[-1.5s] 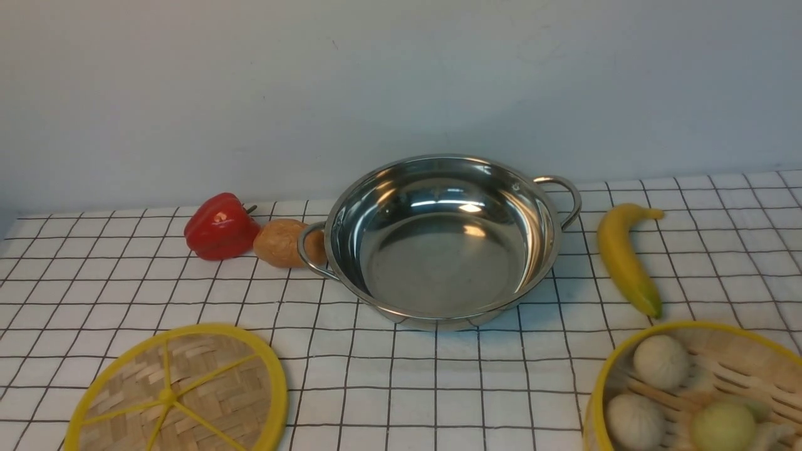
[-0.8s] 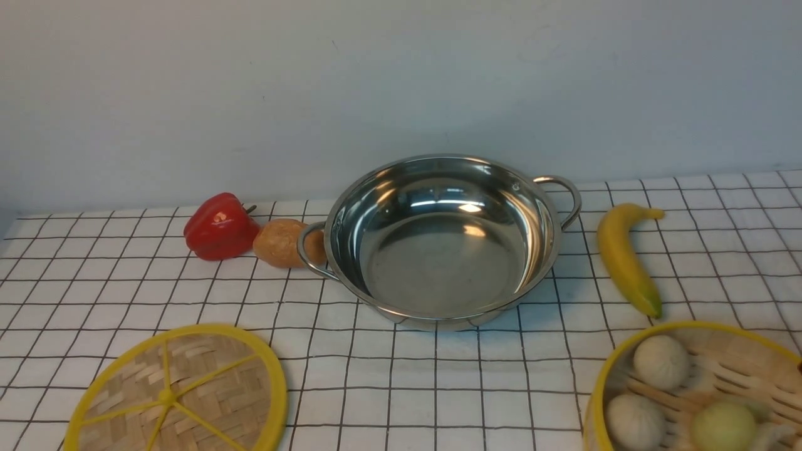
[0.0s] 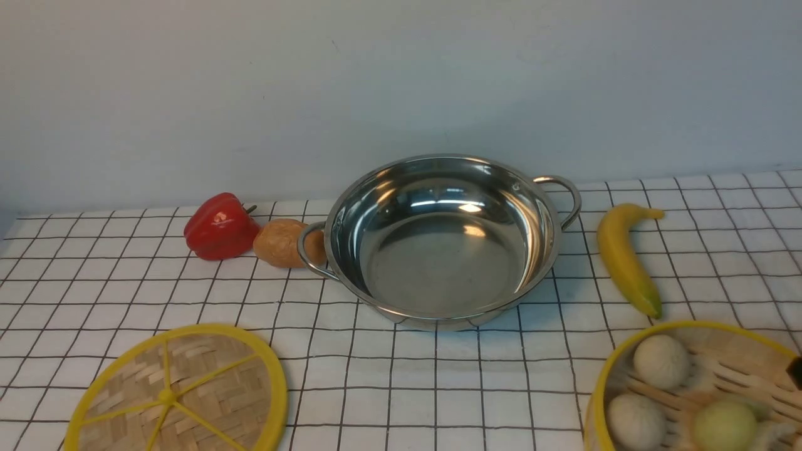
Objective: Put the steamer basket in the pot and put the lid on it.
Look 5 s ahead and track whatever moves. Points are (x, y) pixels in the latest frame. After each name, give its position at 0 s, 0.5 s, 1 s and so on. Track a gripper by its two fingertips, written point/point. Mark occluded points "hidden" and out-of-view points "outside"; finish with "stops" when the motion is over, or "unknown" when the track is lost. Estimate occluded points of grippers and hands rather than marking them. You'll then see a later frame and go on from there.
yellow-rimmed bamboo steamer basket: (709, 408) (709, 408) (714, 380) (608, 251) (486, 179) (456, 215) (443, 235) stops
robot's right gripper: outside outside outside (749, 206)/(756, 205) (555, 147)/(560, 146) (523, 196)/(527, 195) (496, 194)/(527, 182) outside outside outside outside

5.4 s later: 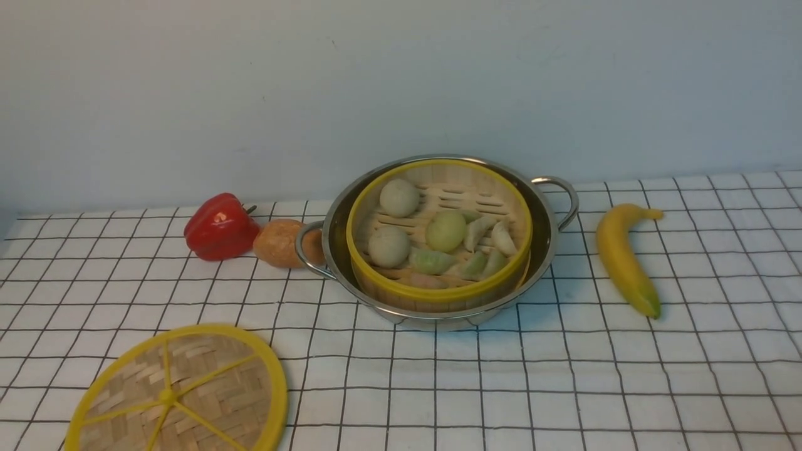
yellow-rimmed woven lid: (175, 402) (175, 402) (175, 402) (175, 402) (175, 402) (175, 402) (175, 402) (201, 305) (232, 183) (404, 174) (411, 213)
robot's left gripper: outside outside outside outside (3, 418)/(45, 421) (104, 399)/(136, 403) (134, 389)/(182, 398) (154, 390)/(168, 392) (204, 161)/(217, 163) (381, 150)/(391, 157) (393, 189)/(402, 196)

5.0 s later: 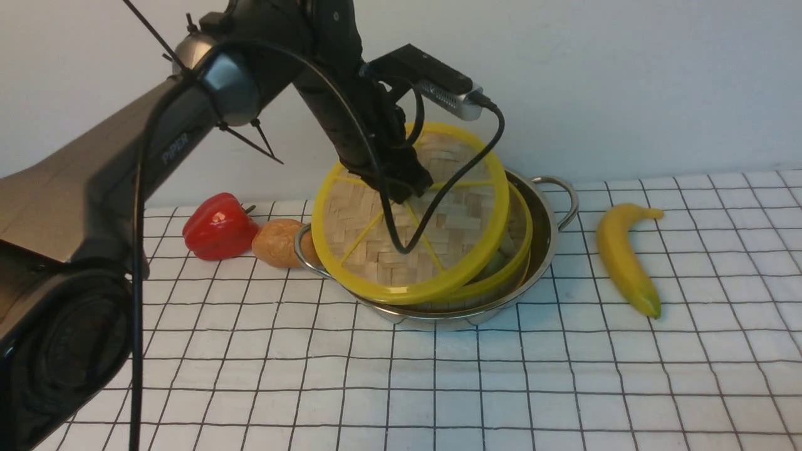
yellow-rimmed woven lid: (411, 213) (435, 197) (430, 199) (429, 197) (430, 198) (432, 209) (434, 217) (442, 214) stops
robot's left gripper: (393, 189)/(402, 196) (417, 175)/(425, 182) (413, 179)/(421, 187) (412, 179)/(420, 187) (415, 171)/(423, 179) (417, 185)/(426, 193) (424, 192)/(431, 200) (439, 185)/(446, 194) (445, 183)/(452, 192) (433, 155)/(465, 191) (360, 26)/(385, 35)

